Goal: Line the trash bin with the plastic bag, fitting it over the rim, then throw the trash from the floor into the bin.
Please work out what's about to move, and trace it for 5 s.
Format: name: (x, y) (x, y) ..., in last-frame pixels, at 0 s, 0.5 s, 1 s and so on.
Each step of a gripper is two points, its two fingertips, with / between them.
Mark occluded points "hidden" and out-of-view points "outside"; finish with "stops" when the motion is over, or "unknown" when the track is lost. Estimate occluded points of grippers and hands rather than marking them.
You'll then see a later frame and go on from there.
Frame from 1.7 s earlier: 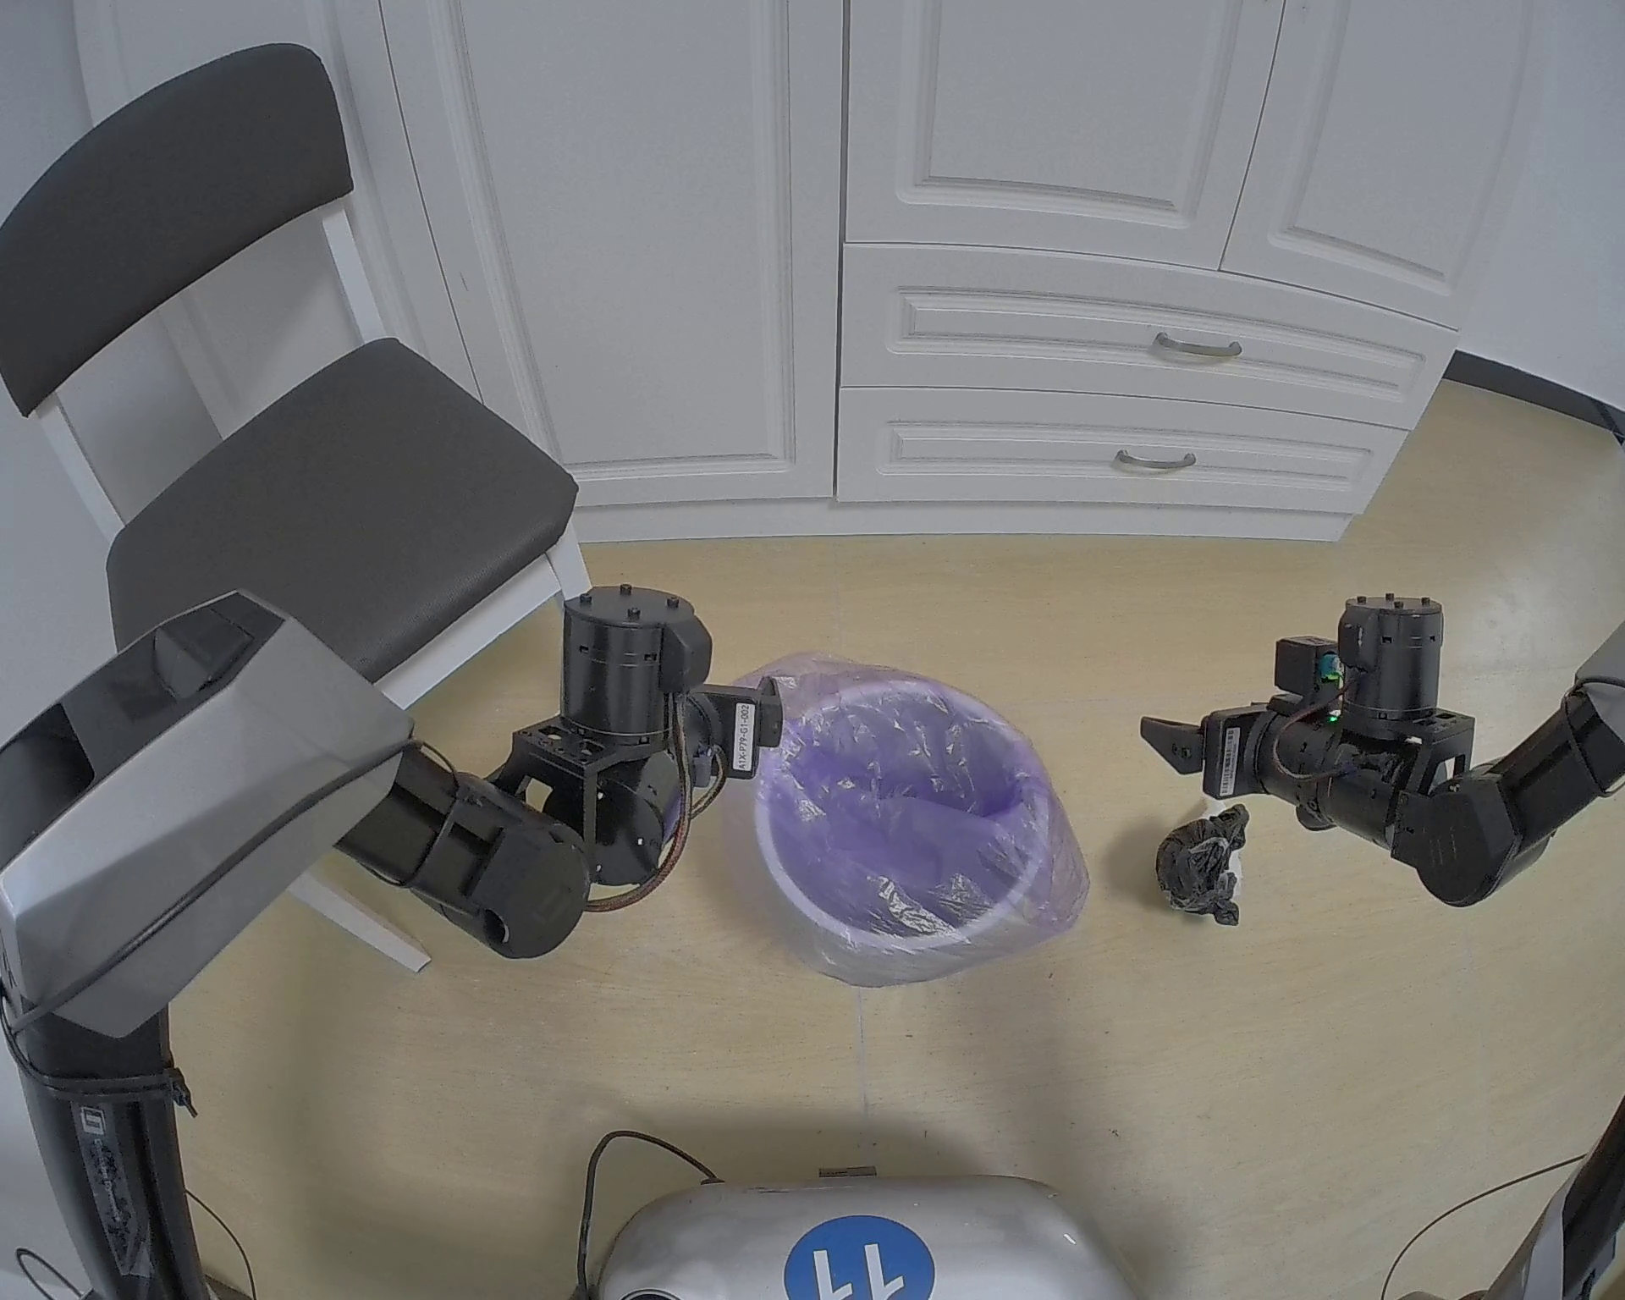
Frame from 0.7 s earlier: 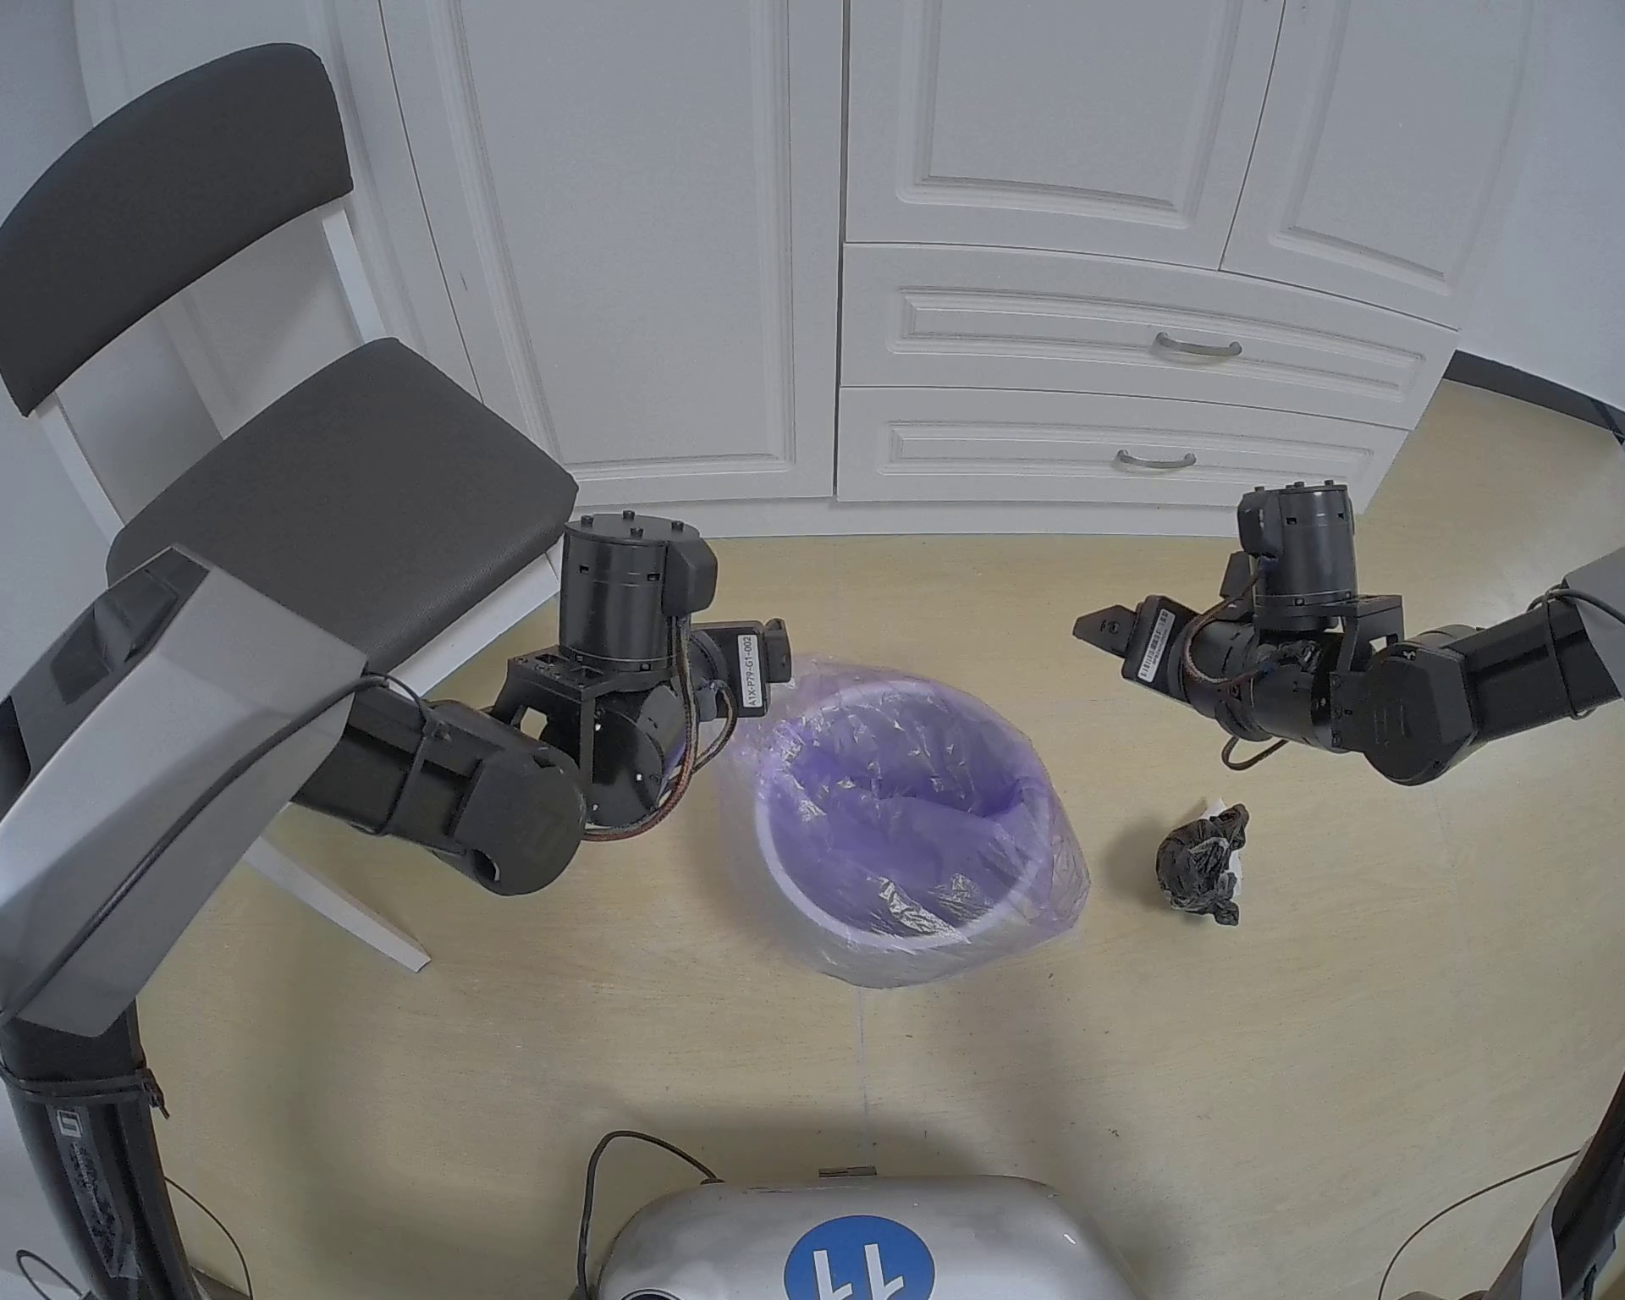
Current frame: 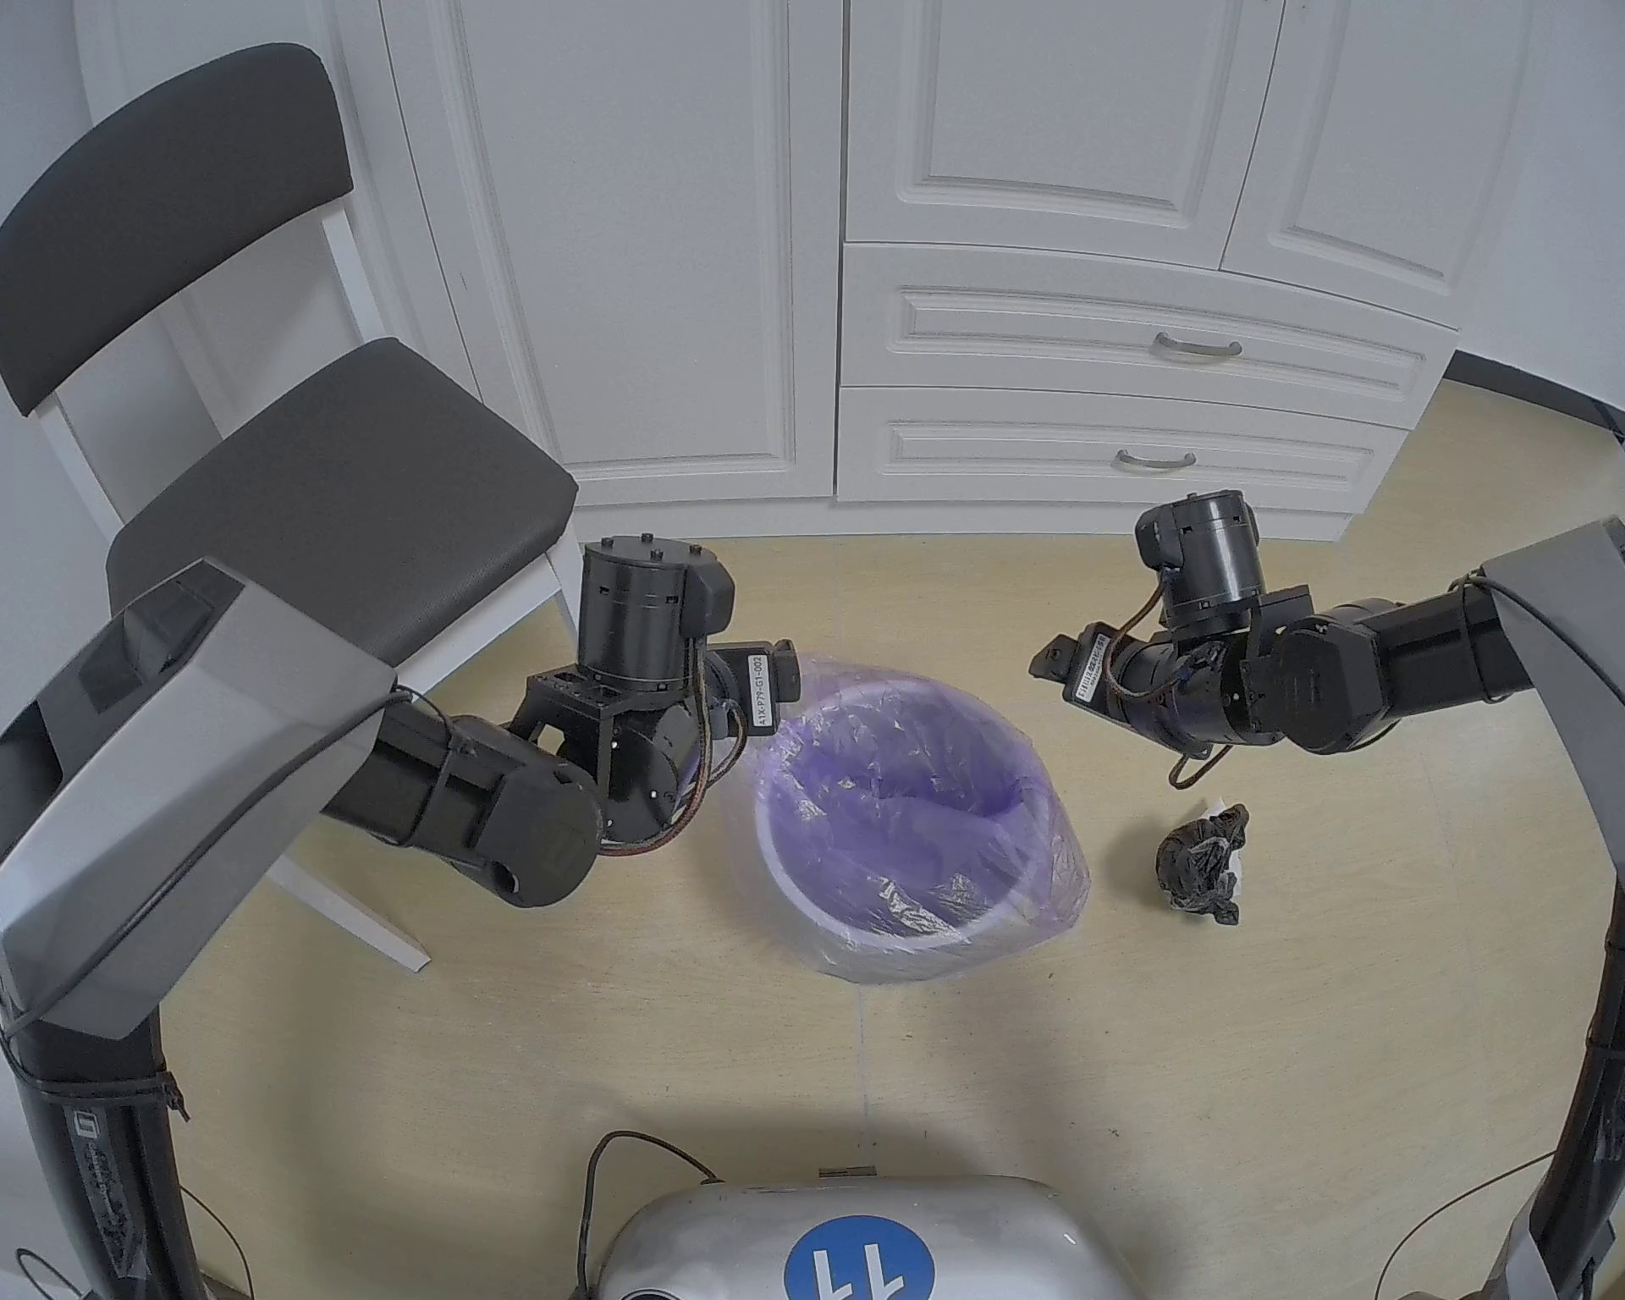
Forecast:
translucent purple plastic bag: (904, 820) (897, 822) (891, 825) (884, 832) (878, 832) (889, 843) stops
robot's left gripper: (645, 661)/(781, 655) (648, 675)/(782, 670) (669, 715)/(797, 714) (713, 780)/(834, 785) (628, 731)/(743, 725) (623, 772)/(730, 767) (612, 812)/(713, 801) (609, 794)/(715, 782) stops
robot's right gripper: (1041, 671)/(1150, 720) (990, 763)/(1102, 799) (939, 926)/(1061, 925) (902, 1014)/(1028, 997) (923, 960)/(1055, 942) (971, 893)/(1099, 884) (988, 877)/(1108, 877) (967, 877)/(1082, 880) (1009, 892)/(1124, 879) (1073, 867)/(1181, 850) (1045, 899)/(1145, 899)

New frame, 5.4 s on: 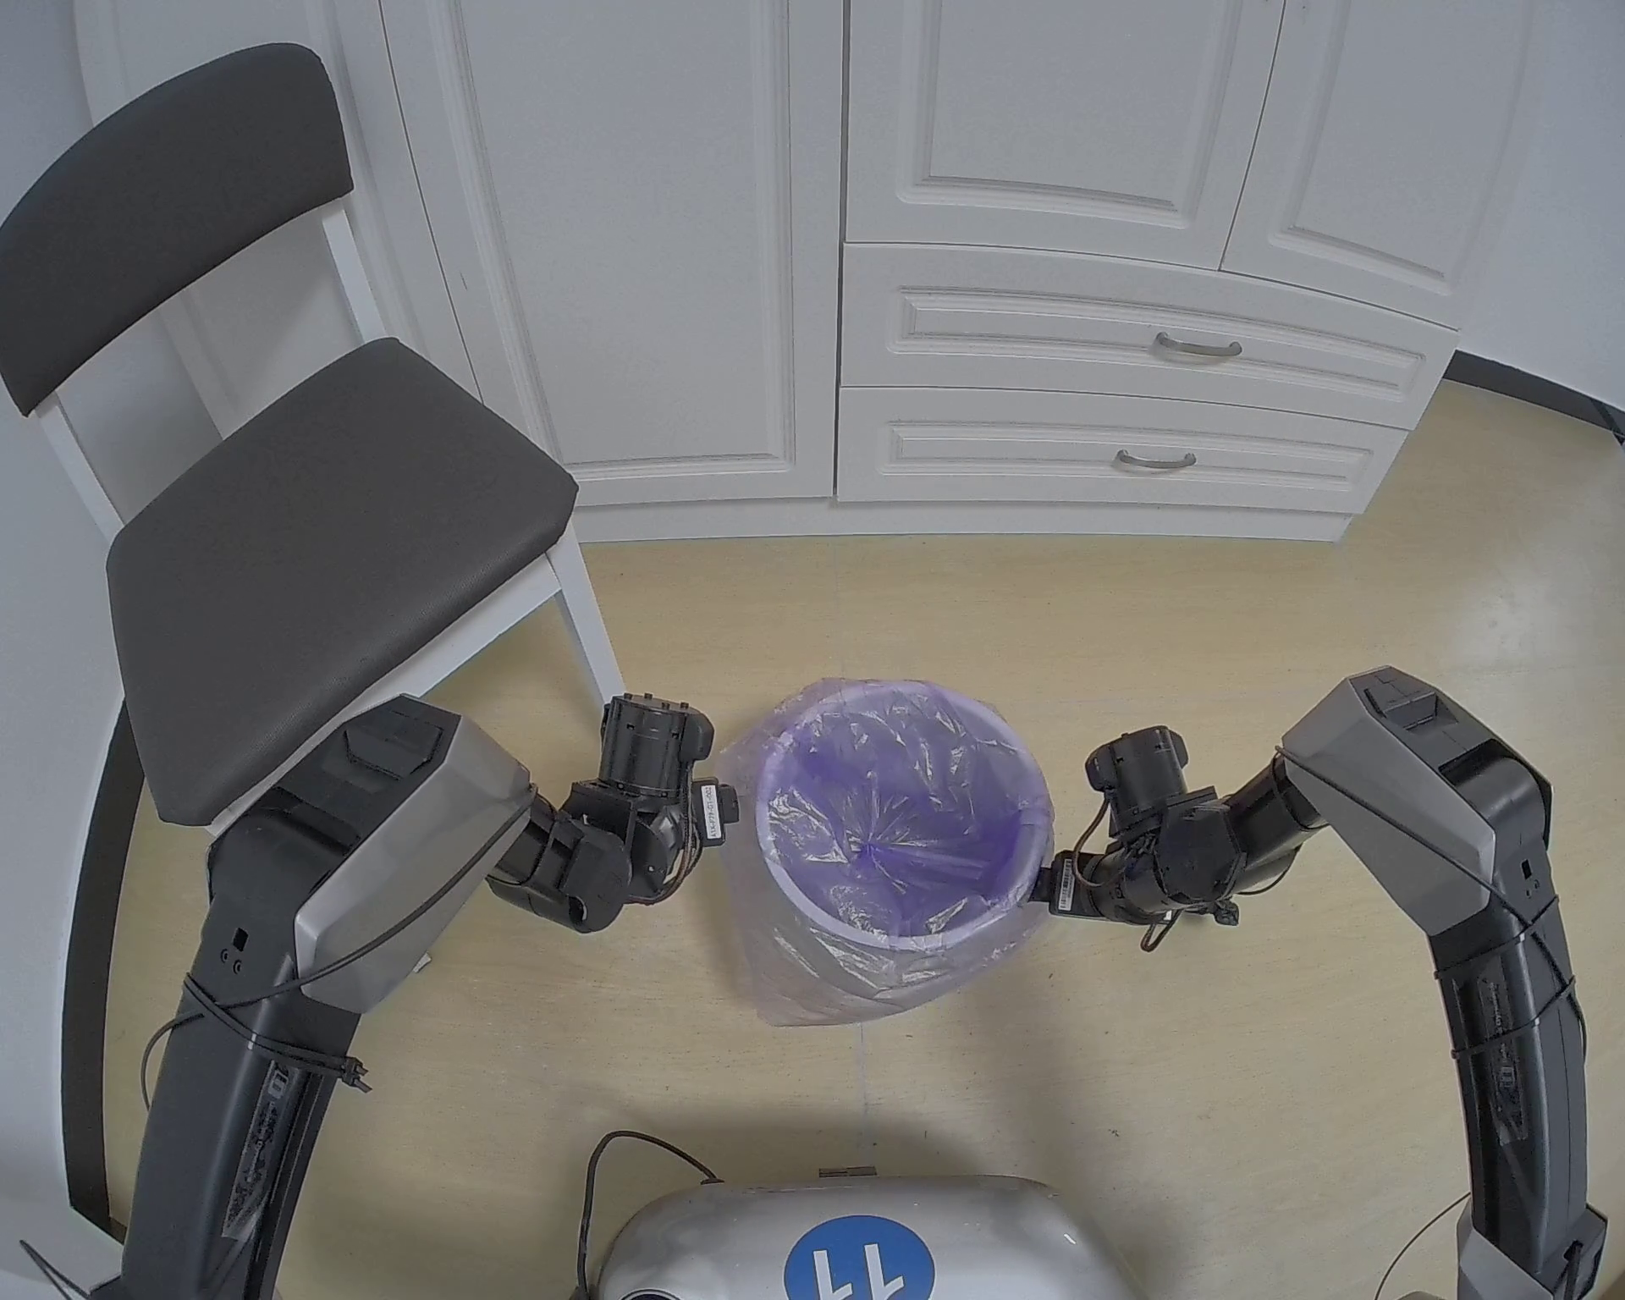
crumpled black and white wrapper: (1201, 861) (1201, 861) (1201, 861) (1201, 861) (1201, 861) (1201, 861) (1201, 861) (1201, 861) (1206, 848) (1220, 815) (1233, 782)
robot's left gripper: (615, 807)/(720, 797) (624, 830)/(727, 822) (616, 828)/(720, 825) (582, 811)/(692, 820) (573, 796)/(689, 809) (568, 771)/(690, 784) (575, 751)/(701, 762) (582, 732)/(709, 741) (588, 714)/(718, 720) (584, 703)/(716, 708) (516, 700)/(657, 700)
robot's right gripper: (1031, 897)/(1126, 908) (1036, 898)/(1131, 911) (1028, 907)/(1122, 922) (1059, 916)/(1152, 926) (1085, 903)/(1180, 908) (1131, 852)/(1225, 858) (1185, 838)/(1276, 838) (1182, 833)/(1267, 850) (1178, 845)/(1242, 868) (1218, 852)/(1223, 853) (1259, 769)/(1265, 771)

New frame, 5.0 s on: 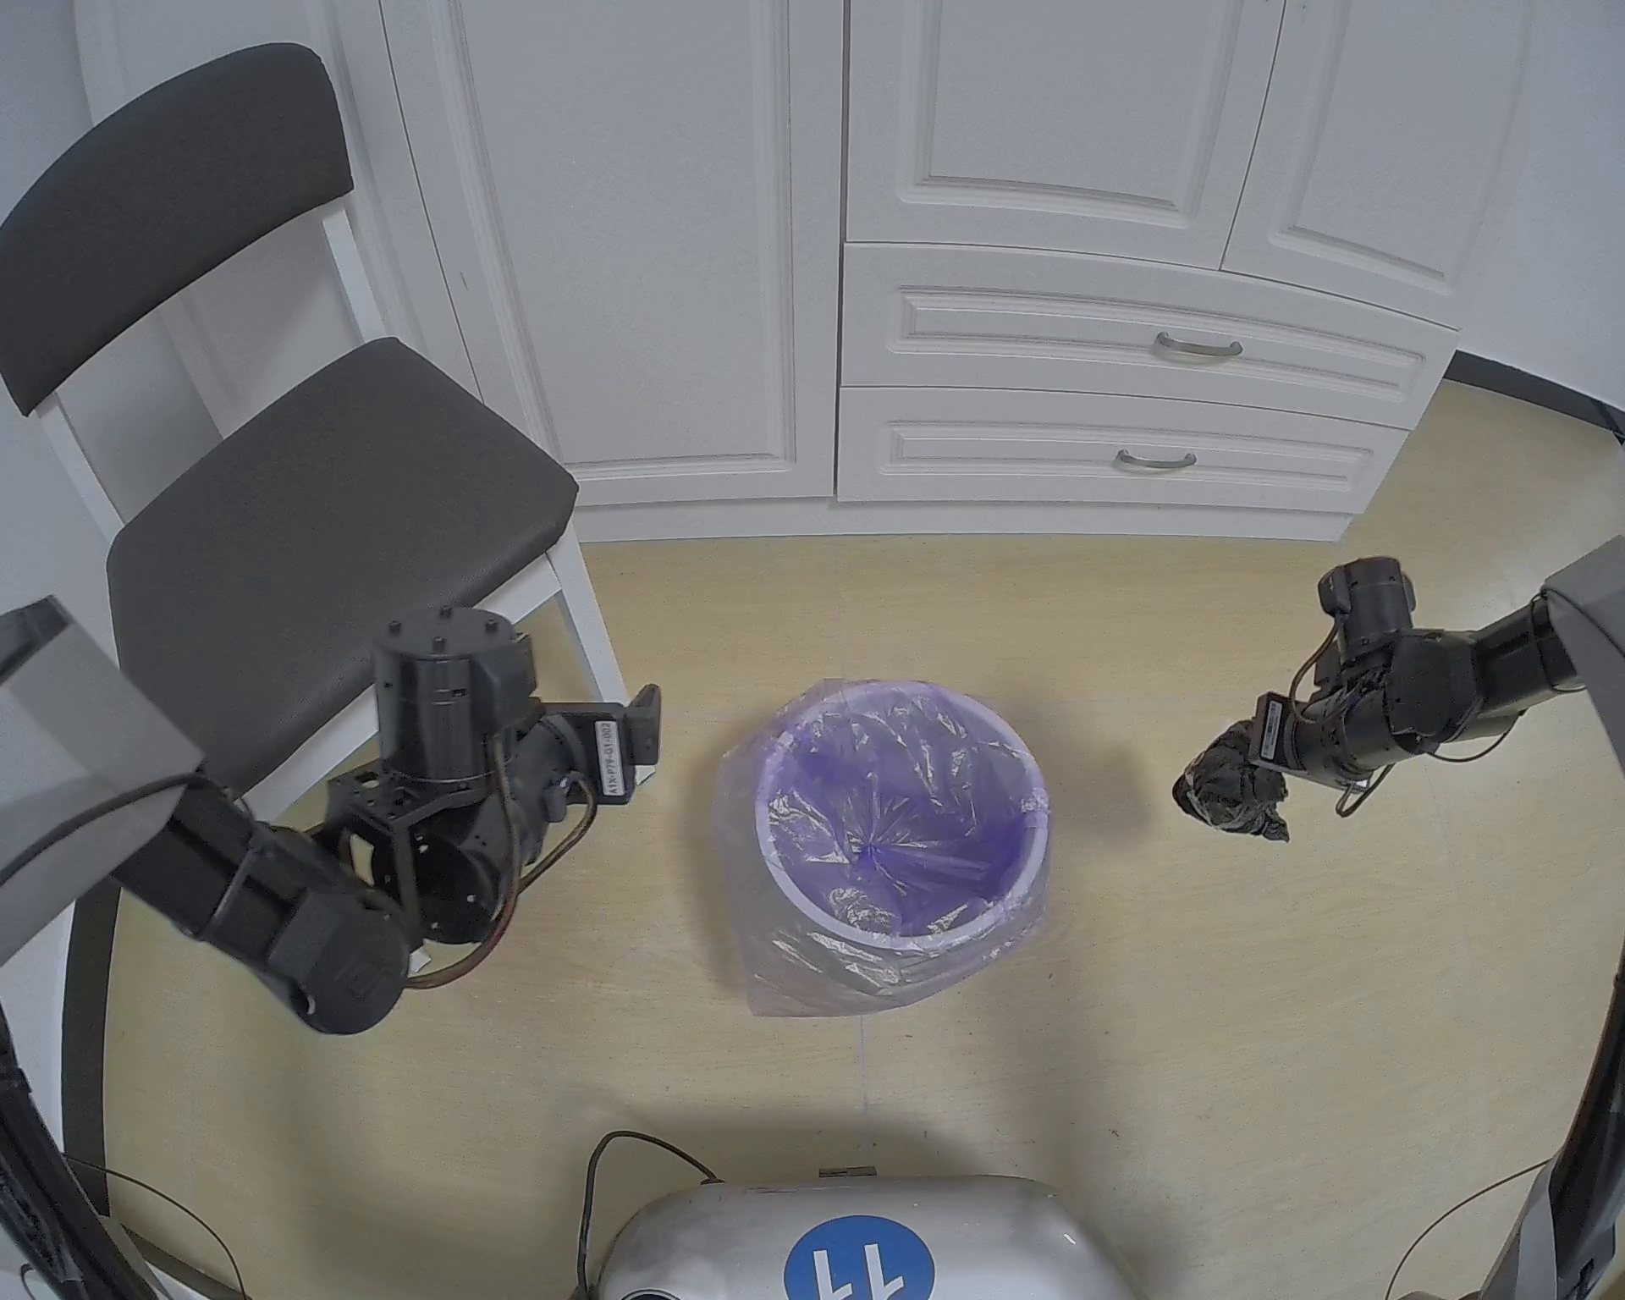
crumpled black and white wrapper: (1234, 779) (1141, 746) (1028, 724) (943, 785) (921, 828) (908, 847) (902, 860) stops
robot's left gripper: (507, 700)/(649, 699) (376, 651)/(526, 641) (307, 612)/(454, 592) (286, 603)/(433, 586) (272, 596)/(417, 577) (264, 592)/(407, 571) (255, 580)/(397, 556) (253, 579)/(396, 554) (148, 571)/(285, 540) outside outside/(38, 1023)
robot's right gripper: (1263, 761)/(1268, 763) (1223, 637)/(1229, 637) (1059, 696)/(1067, 695) (957, 792)/(965, 790) (936, 823)/(943, 821) (908, 840)/(915, 838) (886, 838)/(898, 834) (825, 838)/(940, 803) (816, 733)/(946, 700) (831, 585)/(980, 561) (828, 439)/(995, 424)

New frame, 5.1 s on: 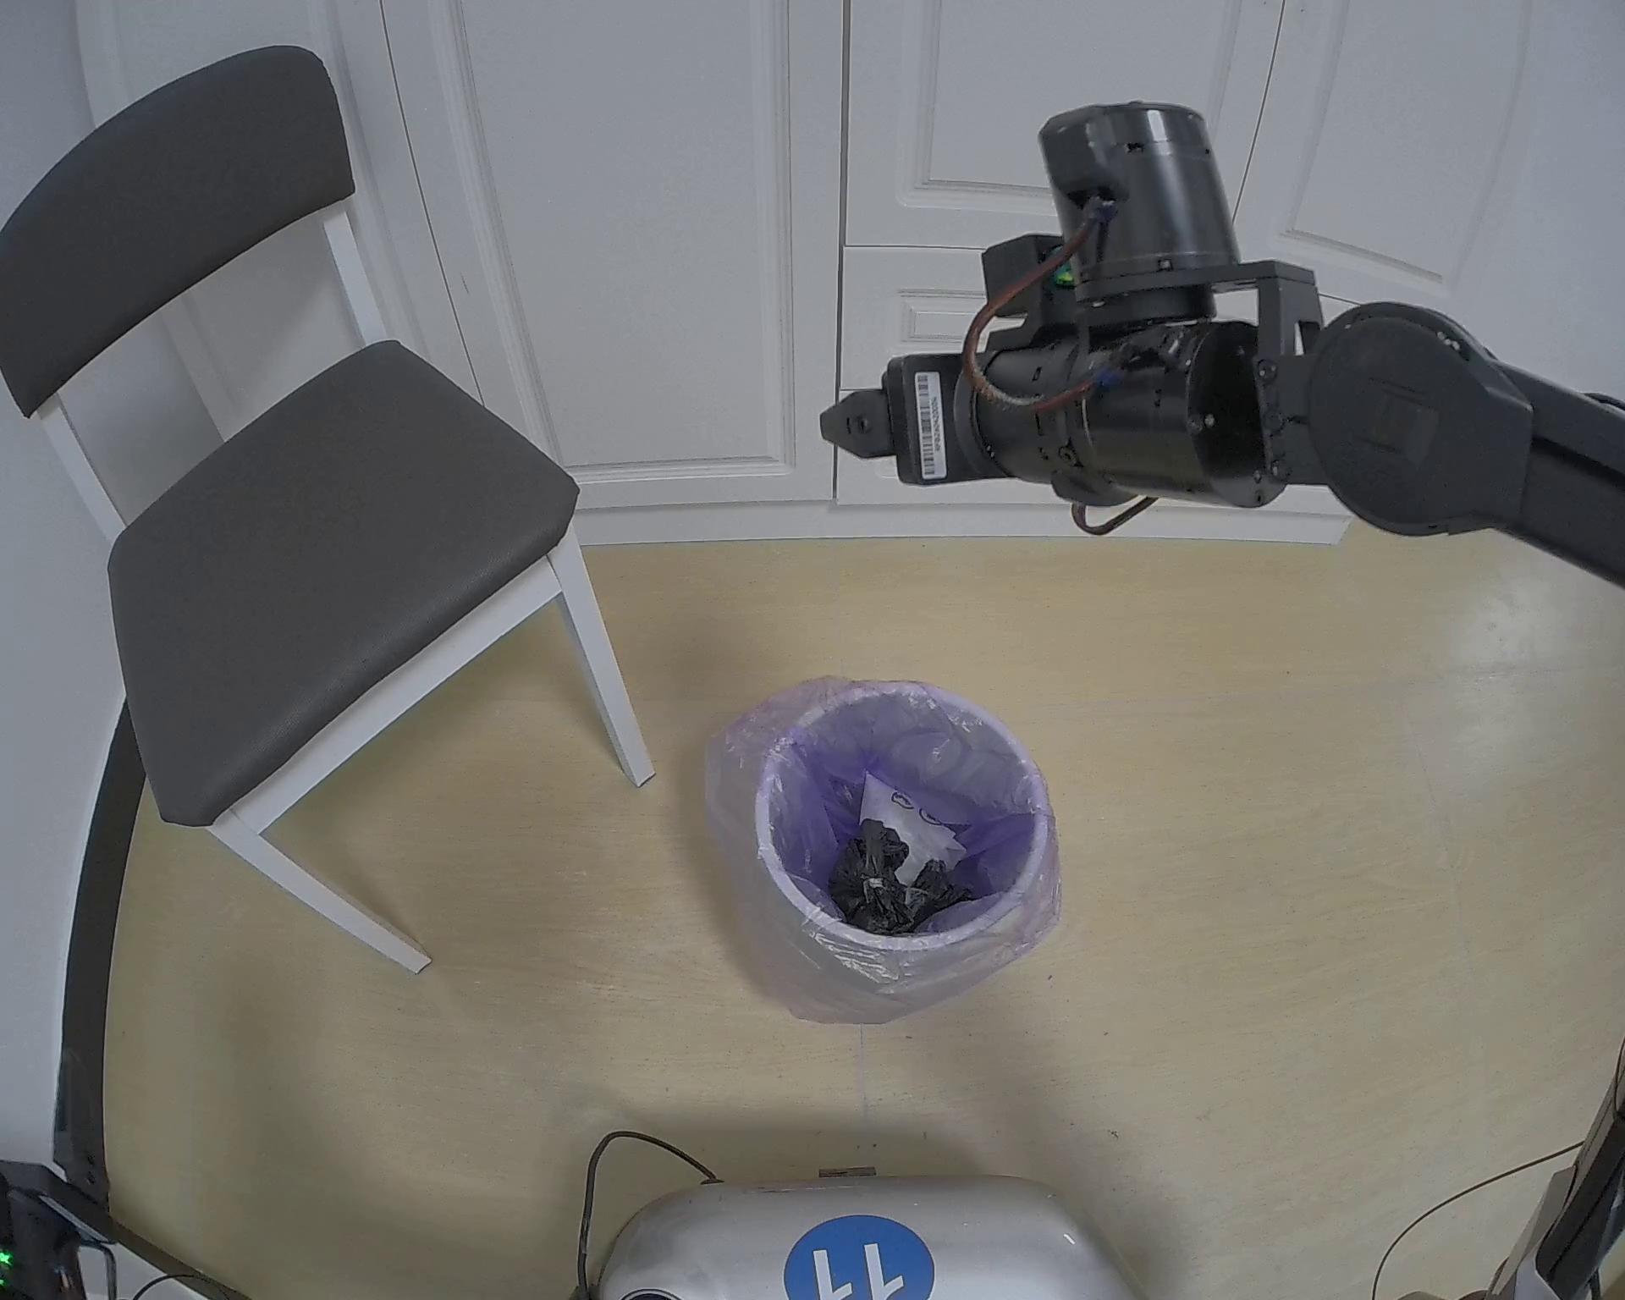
robot's left gripper: outside/(72, 1056) (45, 1075)/(161, 1129) (76, 1094)/(195, 1158) stops
robot's right gripper: (831, 423)/(1000, 409) (810, 320)/(994, 318) (846, 364)/(1027, 355) (843, 400)/(1021, 381) (829, 431)/(1002, 405) (943, 413)/(1104, 397) (1357, 349)/(1472, 368) outside outside outside outside

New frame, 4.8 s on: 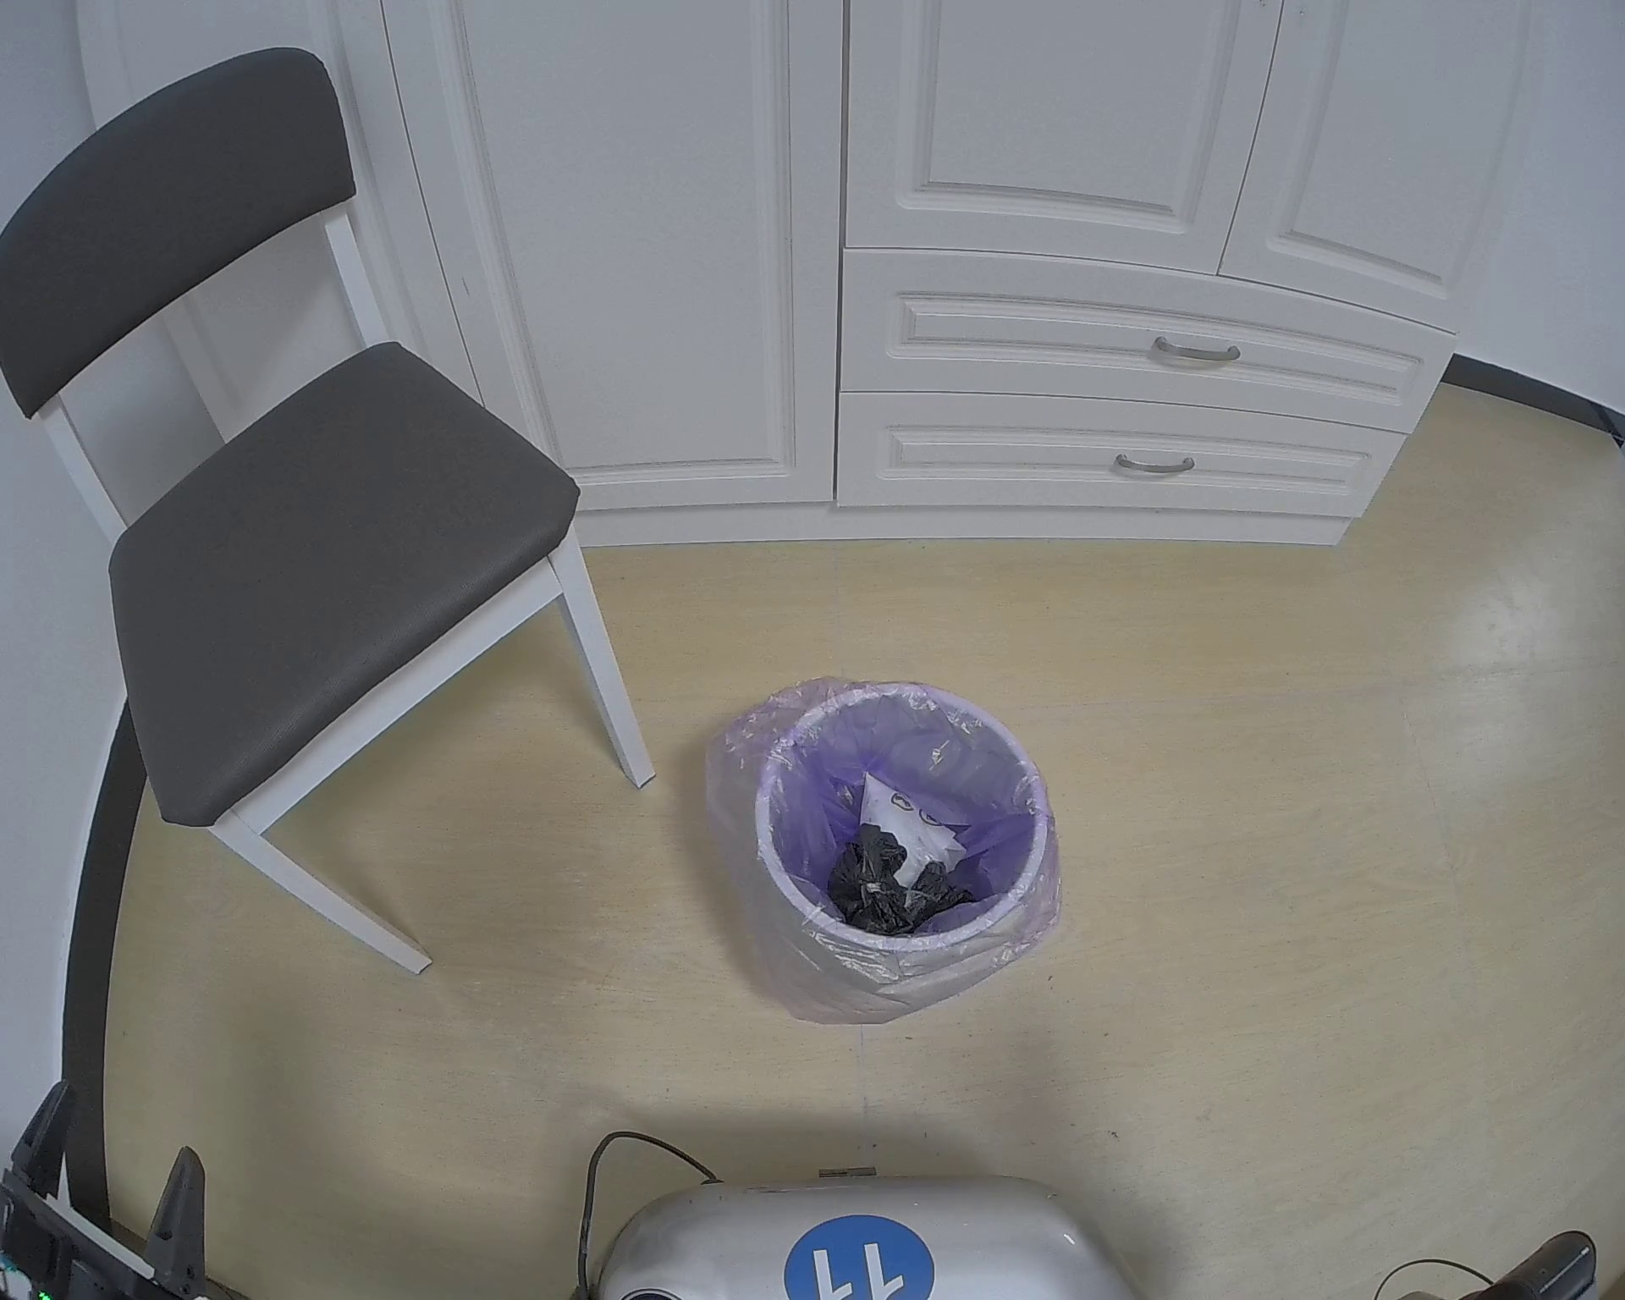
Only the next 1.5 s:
robot's right gripper: outside (1548, 1073)/outside (1521, 1099)/(1607, 1031) (1516, 1105)/(1602, 1035)

